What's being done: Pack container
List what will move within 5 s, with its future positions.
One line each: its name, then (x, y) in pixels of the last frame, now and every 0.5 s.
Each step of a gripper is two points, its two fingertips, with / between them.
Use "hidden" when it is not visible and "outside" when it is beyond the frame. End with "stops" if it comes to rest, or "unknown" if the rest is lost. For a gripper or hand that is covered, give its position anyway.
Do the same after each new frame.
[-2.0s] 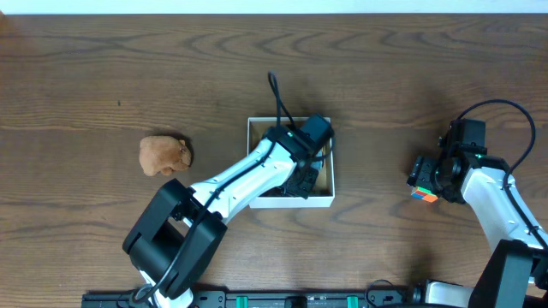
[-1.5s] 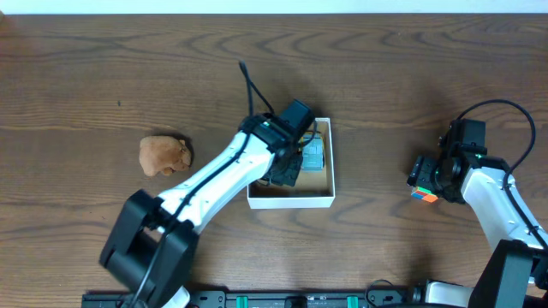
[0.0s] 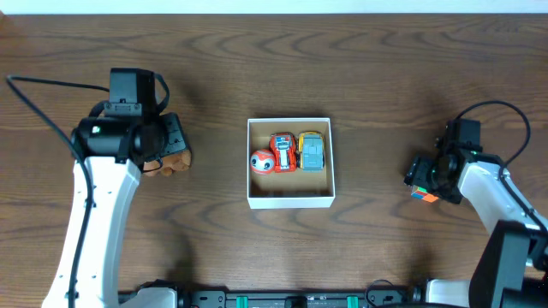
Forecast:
multicoloured puzzle cube: (425, 190) (424, 190) (424, 163) (378, 154) (346, 169) (315, 184) (316, 189) (310, 190) stops
robot's left gripper: (153, 142)/(177, 135) (155, 143)/(179, 136) (155, 145)/(179, 138) (155, 145)/(179, 138) (155, 145)/(179, 138) (155, 146)/(179, 139) (155, 146)/(179, 139) (155, 146)/(179, 139) (156, 146)/(180, 139) (215, 155)/(235, 160) (254, 176)/(258, 178)
robot's right gripper: (411, 178)/(440, 190) (415, 183)/(433, 191) (411, 154)/(432, 160) (326, 148)/(347, 145) (300, 165)/(321, 166) (305, 180)/(325, 183) (304, 187)/(325, 189) (300, 190)/(331, 193) (292, 178)/(321, 177) (355, 115)/(366, 117) (378, 154)/(381, 155)

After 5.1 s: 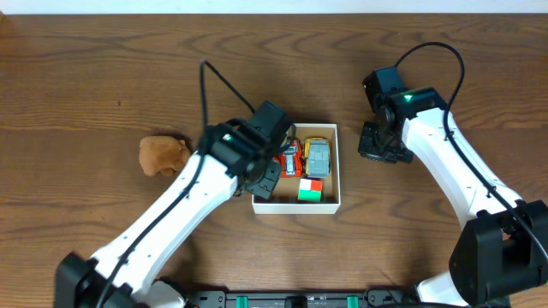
white cardboard box: (296, 169) (296, 169) (295, 168) (288, 165) (282, 163) stops
brown plush animal: (164, 155) (164, 155) (164, 155) (164, 155) (164, 155) (164, 155) hidden (164, 155) (164, 155) (163, 153) (165, 136)
multicoloured puzzle cube: (310, 190) (310, 190) (309, 189) (302, 187) (295, 186) stops
red toy car: (290, 158) (290, 158) (290, 158) (285, 154) (280, 151) stops
robot's left gripper: (255, 178)/(258, 179) (268, 175)/(269, 176) (275, 170)/(276, 171) (270, 158)/(271, 159) (265, 154)/(268, 156) (232, 119)/(265, 132) (125, 137)/(170, 126) (155, 167)/(172, 131) (159, 161)/(168, 124) (161, 161)/(166, 137) (165, 162)/(167, 153)
robot's right gripper: (378, 154)/(381, 155) (376, 154)/(380, 155) (376, 155)/(380, 156) (376, 155)/(380, 156) (376, 155)/(380, 156) (371, 154)/(384, 157) (359, 152)/(395, 158) (359, 153)/(396, 158) stops

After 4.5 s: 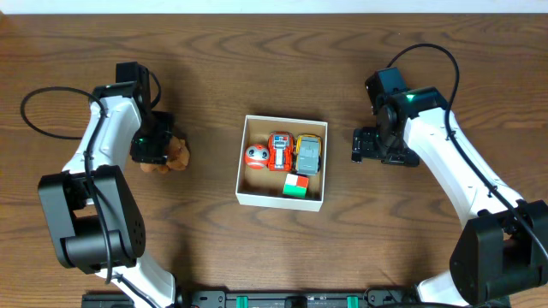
brown plush animal: (163, 153) (165, 136) (167, 118) (193, 126) (234, 151) (276, 175) (276, 179) (276, 183) stops
robot's left gripper: (161, 161)/(166, 137) (165, 162)/(167, 153) (169, 136)/(173, 130) (197, 105)/(204, 106) (248, 130)/(251, 135) (264, 167)/(265, 172) (272, 175)/(272, 180) (272, 181)/(272, 185) (270, 167)/(272, 201) (268, 152)/(272, 197) (271, 167)/(279, 187)
robot's right gripper: (360, 157)/(397, 161) (360, 157)/(397, 161) (360, 156)/(396, 160) (361, 153)/(397, 157) (379, 140)/(413, 152) (409, 139)/(439, 157) stops

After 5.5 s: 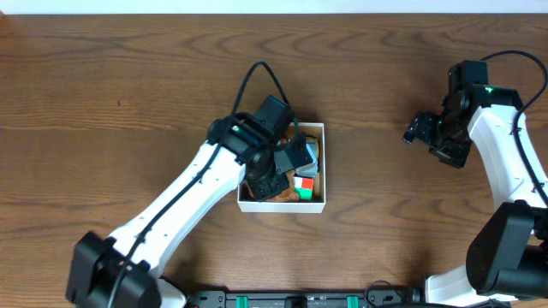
white cardboard box: (282, 168) (282, 168) (279, 167) (277, 167) (277, 167) (277, 167) (277, 167) (278, 163) (281, 158) (287, 148) (296, 139)
brown plush animal: (274, 187) (272, 187) (270, 187) (268, 186) (268, 186) (268, 186) (268, 186) (270, 182) (273, 177) (278, 167) (287, 157)
multicoloured puzzle cube: (302, 188) (308, 187) (306, 188) (303, 189) (303, 189) (303, 189) (303, 189) (305, 185) (308, 178) (314, 170) (323, 160)
red ball with a face: hidden hidden hidden hidden (251, 158) (251, 158) (251, 158) (252, 155) (255, 151) (260, 142) (269, 132)
red toy car: (279, 155) (279, 155) hidden hidden (275, 154) (275, 154) (275, 154) (276, 151) (278, 146) (282, 138) (291, 127)
grey and yellow toy truck: (306, 157) (307, 157) (304, 157) (302, 157) (302, 157) (302, 157) (302, 157) (304, 154) (306, 149) (311, 141) (319, 132)
robot's left gripper: (274, 183)/(276, 186) (282, 191)/(282, 192) (285, 196)/(285, 196) (281, 185)/(284, 190) (238, 146)/(254, 162) (164, 131)/(172, 131) (154, 139)/(154, 139) stops
robot's right gripper: (408, 141)/(439, 158) (408, 141)/(440, 158) (408, 141)/(440, 158) (408, 141)/(440, 158) (408, 142)/(440, 158) (381, 145)/(382, 145) (308, 128)/(308, 128) (300, 136)/(300, 136) (298, 126)/(298, 126) (307, 117)/(309, 117) (313, 107)/(318, 106)

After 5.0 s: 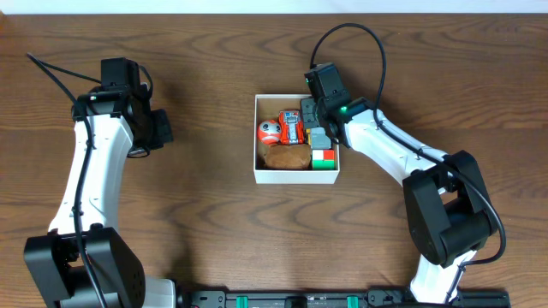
robot's left gripper: (155, 140)/(155, 140) (150, 141)/(160, 139) (134, 139)/(175, 129) (148, 123)/(194, 122) (157, 166)/(205, 173) (148, 196)/(195, 195) stops
robot's right gripper: (313, 107)/(318, 106) (301, 110)/(318, 105) (359, 72)/(406, 71) (393, 89)/(442, 93) (403, 150)/(451, 158) (400, 181)/(446, 187) (400, 181)/(446, 187) (404, 192)/(450, 197) (402, 171)/(448, 171) (393, 174)/(441, 169) (393, 174)/(441, 169)

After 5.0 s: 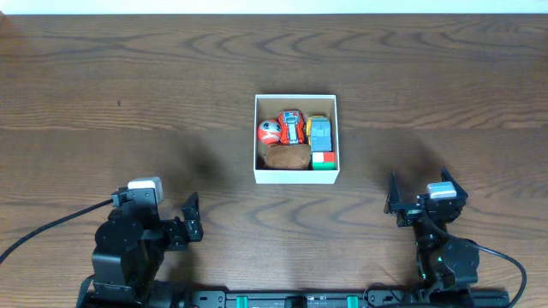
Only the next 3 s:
robot's left gripper: (147, 196)/(195, 195) (146, 203)/(194, 201) (147, 191)/(194, 192) (151, 171)/(198, 177) stops

